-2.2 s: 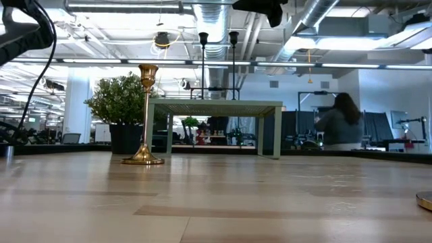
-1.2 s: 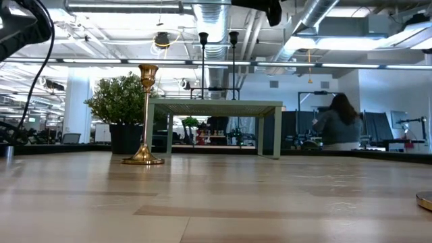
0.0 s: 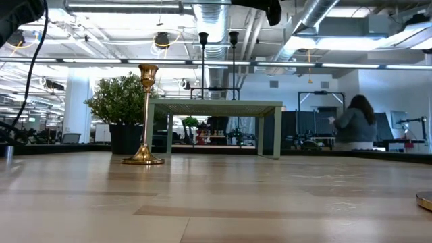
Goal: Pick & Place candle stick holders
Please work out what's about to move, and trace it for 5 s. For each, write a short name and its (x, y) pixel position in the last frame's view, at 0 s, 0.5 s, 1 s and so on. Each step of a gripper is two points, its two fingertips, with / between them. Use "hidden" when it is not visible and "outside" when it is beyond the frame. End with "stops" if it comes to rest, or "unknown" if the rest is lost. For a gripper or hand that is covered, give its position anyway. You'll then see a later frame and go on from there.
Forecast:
black candlestick holder: hidden hidden hidden hidden (122, 28) (178, 34) (208, 39) (210, 38) (212, 42) (211, 43) (214, 45)
robot's left gripper: outside outside outside outside outside (187, 0)/outside (207, 4)/(207, 3) (207, 4)/(207, 3) (212, 11)/(212, 11) (212, 12)/(212, 11) outside
robot's right gripper: outside/(231, 2) outside/(232, 3) outside/(232, 3) (233, 3)/(234, 10) (248, 14)/(247, 17) (264, 19)/(264, 21) (242, 10)/(241, 13) (210, 24)/(211, 34) (204, 21)/(205, 25) (205, 19)/(205, 19) (208, 27)/(209, 27)

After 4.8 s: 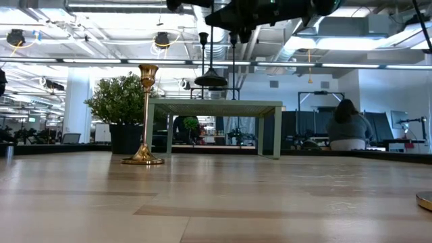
black candlestick holder: (211, 44) (218, 47) (212, 57) (214, 60) stops
robot's left gripper: (208, 5)/(208, 2) outside outside outside outside outside outside outside outside (63, 6)/(61, 5) (96, 77)/(88, 75)
robot's right gripper: (207, 22)/(207, 22) (214, 34)/(214, 34) (208, 52)/(208, 52) (210, 57)/(210, 57) (210, 56)/(210, 56) (212, 61)/(215, 63) (250, 15)/(251, 22) outside (297, 6)/(295, 11) (284, 33)/(283, 37) (290, 21)/(289, 25)

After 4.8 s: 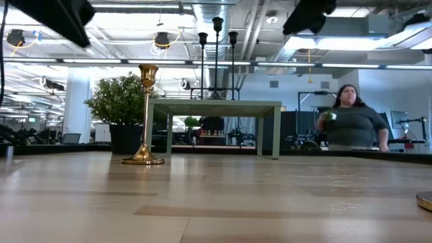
gold candlestick holder: (144, 115) (144, 115) (144, 115) (144, 115) (144, 115) (144, 115) (152, 100) (168, 56) (180, 32) (182, 53) (183, 68)
robot's left gripper: (85, 39)/(78, 34) (118, 101)/(115, 100) (142, 106)/(147, 104) (144, 109)/(148, 105) (145, 109)/(149, 105) (148, 108)/(150, 105) (149, 104)/(149, 104) (175, 39)/(175, 39) (179, 17)/(179, 17) (186, 54)/(186, 54) (186, 64)/(186, 64)
robot's right gripper: (284, 32)/(284, 35) (300, 12)/(299, 16) (308, 19)/(307, 23) (309, 20)/(307, 24) (307, 19)/(306, 23) (306, 21)/(305, 25) stops

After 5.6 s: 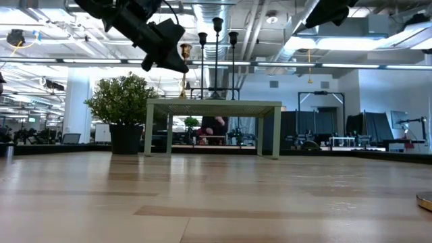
robot's left gripper: (186, 73)/(186, 73) (186, 72)/(188, 71) (185, 68)/(187, 66) (174, 51)/(178, 48) (175, 51)/(179, 46) (159, 27)/(160, 20) outside outside outside stops
robot's right gripper: (307, 24)/(307, 27) (307, 24)/(307, 27) (308, 24)/(307, 27) (308, 24)/(307, 27) (311, 27)/(310, 30) (313, 29)/(312, 32) (301, 17)/(301, 21) (309, 16)/(306, 20) (326, 46)/(323, 48) (330, 55)/(327, 57) (344, 70)/(340, 71)

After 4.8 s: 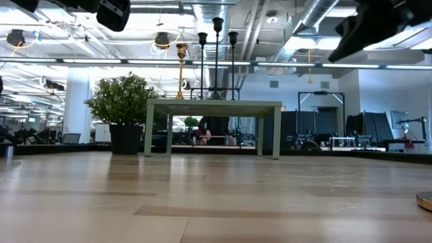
gold candlestick holder: (425, 200) (425, 200) (425, 200) (425, 200) (425, 200) (426, 200) (393, 154) (338, 77) (280, 39) (257, 45) (252, 59)
robot's right gripper: (332, 58)/(329, 60) (379, 99)/(374, 102) outside outside outside outside outside (362, 45)/(361, 47) (262, 42)/(262, 42) (246, 55)/(246, 55) (244, 66)/(244, 66)

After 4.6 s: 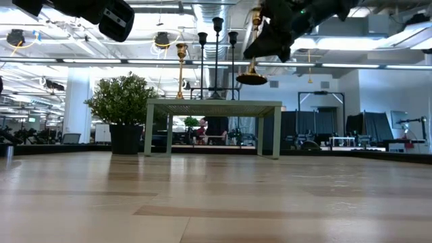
gold candlestick holder: (254, 47) (252, 62) (250, 71) (246, 73) (246, 73) (250, 68) (251, 68) (251, 71) stops
robot's right gripper: (245, 56)/(245, 56) (245, 70)/(245, 70) (243, 79)/(243, 79) (236, 85)/(236, 85) (238, 83)/(238, 83) (245, 75)/(245, 75) (243, 78)/(243, 78) stops

